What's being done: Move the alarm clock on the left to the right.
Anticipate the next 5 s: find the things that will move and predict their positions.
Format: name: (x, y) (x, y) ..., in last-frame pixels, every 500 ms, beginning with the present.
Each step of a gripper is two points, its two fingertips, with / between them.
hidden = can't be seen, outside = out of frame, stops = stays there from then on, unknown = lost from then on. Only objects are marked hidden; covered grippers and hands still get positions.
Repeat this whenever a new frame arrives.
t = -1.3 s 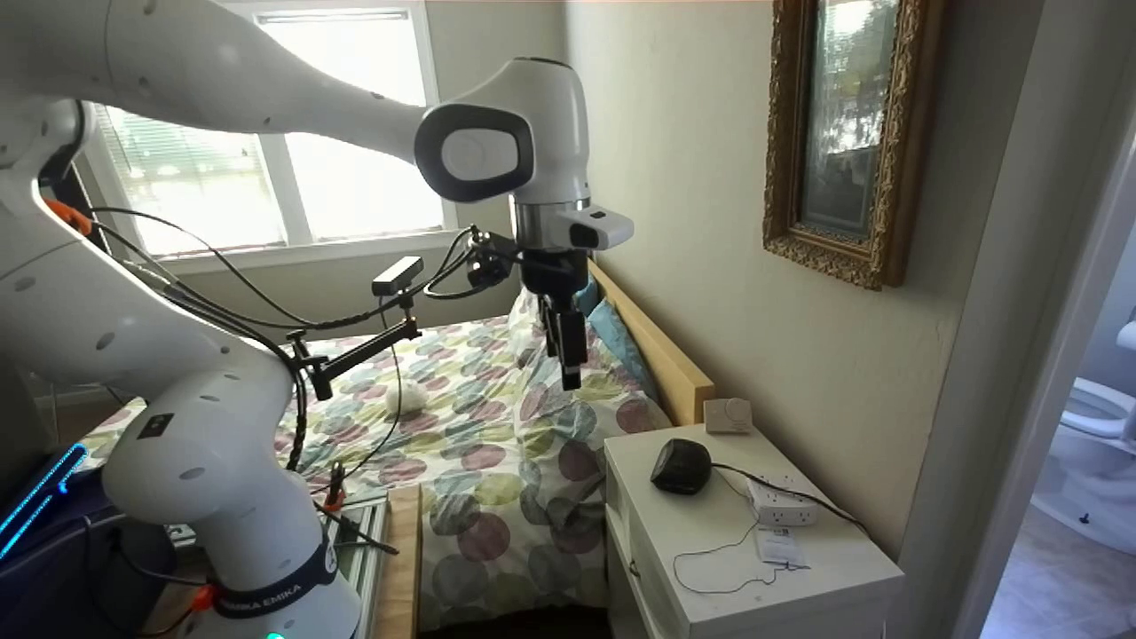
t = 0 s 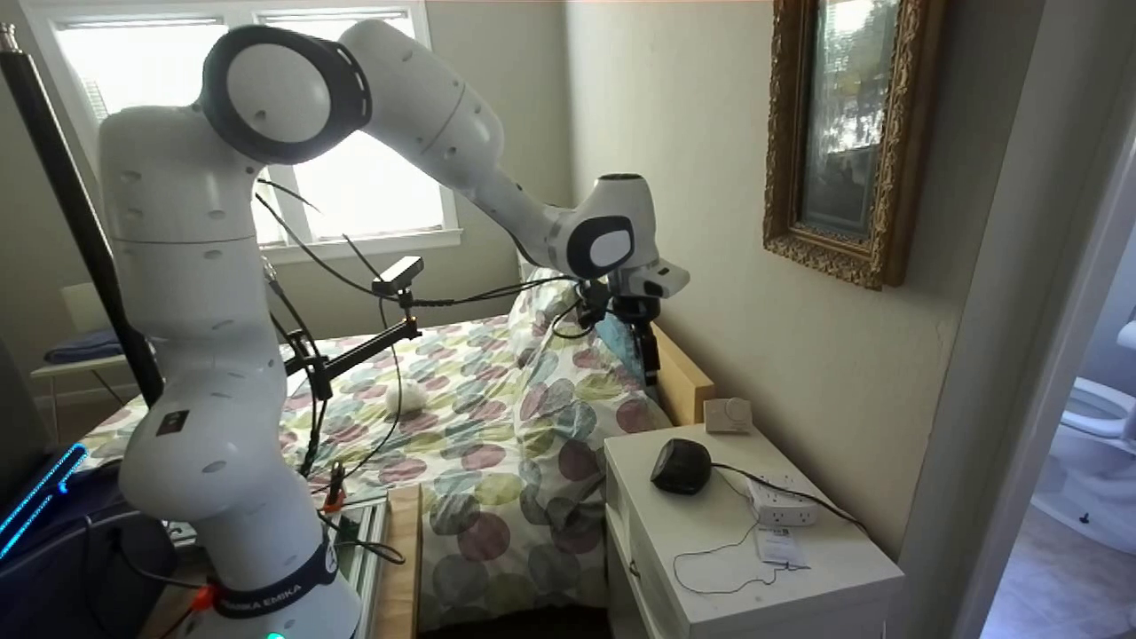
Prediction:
gripper: (651, 385)/(642, 360) (681, 377)/(676, 354) (688, 385)/(683, 362) (691, 385)/(686, 361) (698, 395)/(691, 370) (716, 396)/(707, 370) (734, 407)/(724, 382) (729, 414)/(720, 390) stops

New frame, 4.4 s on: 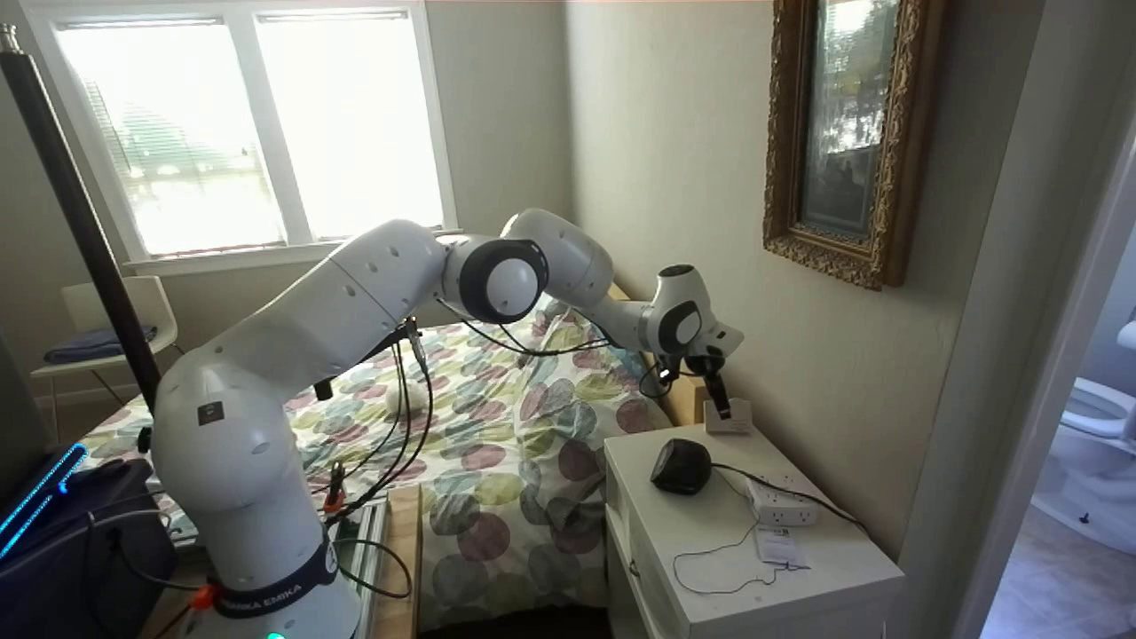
gripper: (726, 417)/(717, 393) (725, 418)/(716, 394) (726, 422)/(716, 398) (734, 423)/(724, 399) (742, 425)/(731, 401) (747, 429)/(740, 406) (754, 439)/(751, 416) (749, 439)/(747, 417) (739, 436)/(738, 416) (733, 439)/(734, 422) (729, 440)/(732, 425)

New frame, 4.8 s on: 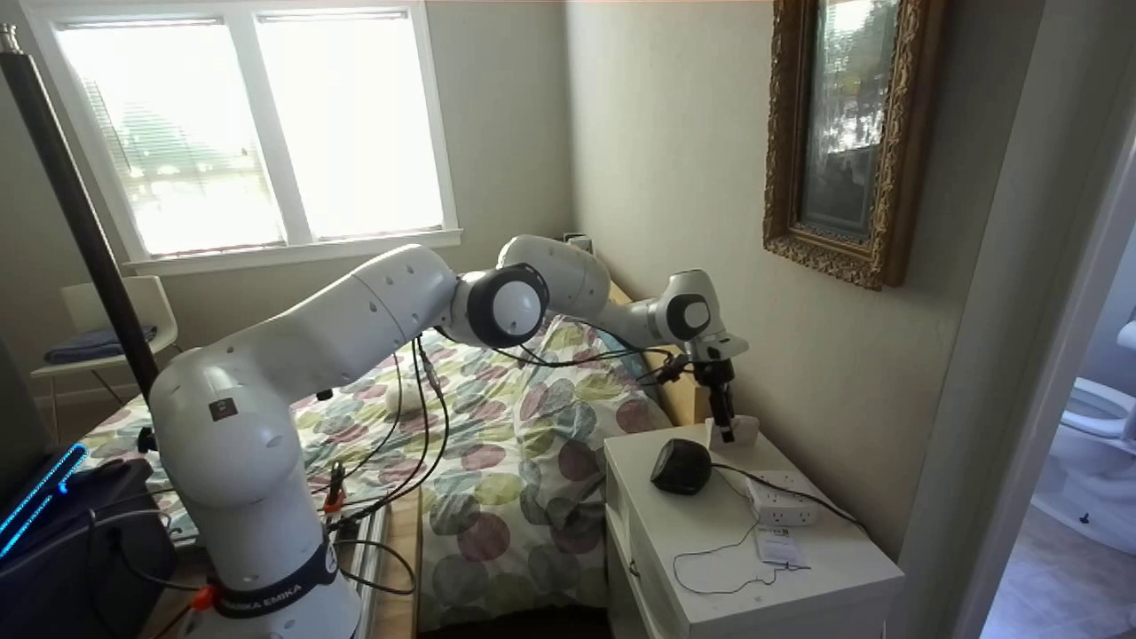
small grey alarm clock: (733, 435) (725, 430) (720, 424) (718, 421) (717, 421) (717, 421) (717, 421) (719, 421) (724, 423) (738, 434) (755, 453)
gripper: (731, 441)/(733, 425) (722, 437)/(724, 420) (715, 434)/(716, 414) (711, 432)/(711, 411) (707, 428)/(705, 406) (715, 420)/(708, 400) (720, 426)/(709, 407) (721, 419)/(714, 409) (725, 418)/(719, 409) (738, 424)/(735, 415) (762, 448)/(762, 440)

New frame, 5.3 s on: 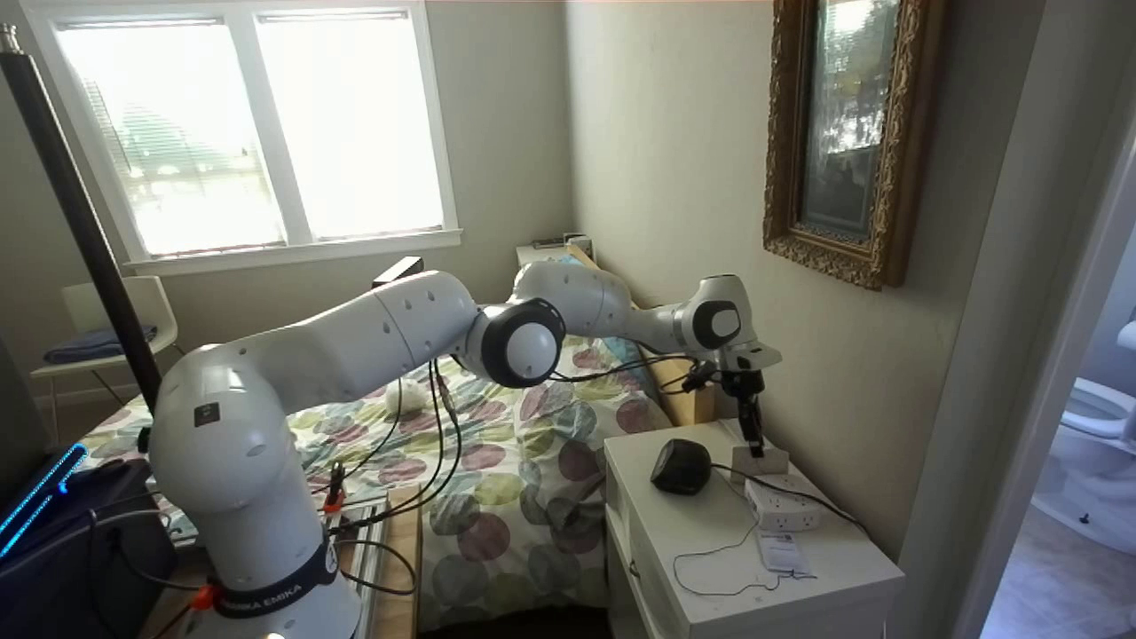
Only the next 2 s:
gripper: (760, 456)/(761, 448) (754, 457)/(756, 450) (745, 455)/(751, 440) (743, 444)/(749, 427) (741, 413)/(750, 399)

